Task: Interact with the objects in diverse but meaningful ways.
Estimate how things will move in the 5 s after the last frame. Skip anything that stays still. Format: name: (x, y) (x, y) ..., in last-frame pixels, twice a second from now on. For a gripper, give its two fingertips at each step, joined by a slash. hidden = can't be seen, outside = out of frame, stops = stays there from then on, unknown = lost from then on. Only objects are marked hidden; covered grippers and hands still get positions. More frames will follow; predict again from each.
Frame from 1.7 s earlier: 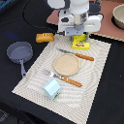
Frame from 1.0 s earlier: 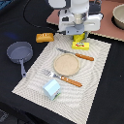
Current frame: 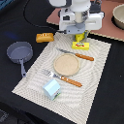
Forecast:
yellow cheese wedge: (81, 36) (85, 38) stops
gripper: (76, 36)/(85, 35) (79, 26)/(89, 26) (80, 25)/(90, 25) (80, 28)/(89, 28) (78, 30)/(91, 31) (76, 30)/(92, 33) (75, 32)/(89, 36) (74, 33)/(89, 32) (77, 36)/(85, 27) (79, 39)/(82, 28) (77, 42)/(80, 32)

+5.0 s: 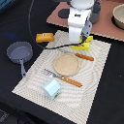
yellow butter box: (80, 46) (80, 46) (80, 46) (81, 46) (81, 45) (81, 45) (88, 40) (95, 35) (92, 34) (78, 47) (65, 53)
gripper: (77, 42)/(80, 32) (77, 45)/(76, 34) (76, 47)/(75, 36) (76, 49)/(75, 38) (76, 49)/(75, 39) (76, 46)/(75, 42) (81, 44)/(81, 39) (87, 34)/(88, 29) (85, 31)/(86, 27) (70, 44)/(72, 39) (55, 51)/(58, 46)

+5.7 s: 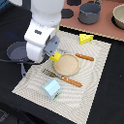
yellow butter box: (52, 55) (47, 55) (45, 54) (48, 50) (50, 51) (47, 53) (44, 53) (44, 54) (46, 56) (46, 57) (46, 57)
gripper: (44, 52)/(47, 47) (37, 53)/(41, 48) (35, 50)/(40, 46) (40, 44)/(46, 41) (43, 45)/(48, 42) (41, 47)/(48, 45) (41, 46)/(48, 46) (42, 47)/(48, 47) (43, 49)/(50, 49) (41, 50)/(52, 50) (42, 46)/(58, 47)

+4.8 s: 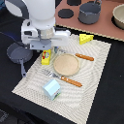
gripper: (40, 49)/(55, 50) (48, 38)/(64, 39) (57, 30)/(73, 29) (61, 29)/(76, 25) (64, 29)/(78, 23) (68, 30)/(81, 23) (70, 32)/(79, 23) (72, 33)/(78, 24) (76, 34)/(83, 24) (81, 39)/(88, 29) (82, 42)/(87, 31)

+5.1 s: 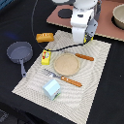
gripper: (82, 42)/(87, 31) (83, 42)/(86, 31) (82, 42)/(85, 31) (81, 42)/(84, 31) (80, 42)/(84, 31) (80, 42)/(84, 31) (80, 42)/(83, 32) (78, 44)/(82, 33) (80, 43)/(84, 32) (84, 41)/(83, 30) (87, 43)/(84, 33)

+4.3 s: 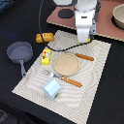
yellow cheese wedge: (86, 39) (86, 39) (86, 39) (86, 40) (85, 40) (85, 40) (85, 40) (88, 37) (90, 34) (93, 29) (94, 26)
gripper: (83, 41)/(84, 30) (85, 42)/(83, 31) (89, 45)/(87, 34) (88, 47)/(87, 36) (85, 45)/(83, 34) (83, 45)/(82, 34) (83, 45)/(81, 34) (82, 43)/(81, 36) (84, 41)/(83, 34) (90, 31)/(88, 23) (91, 27)/(89, 19)

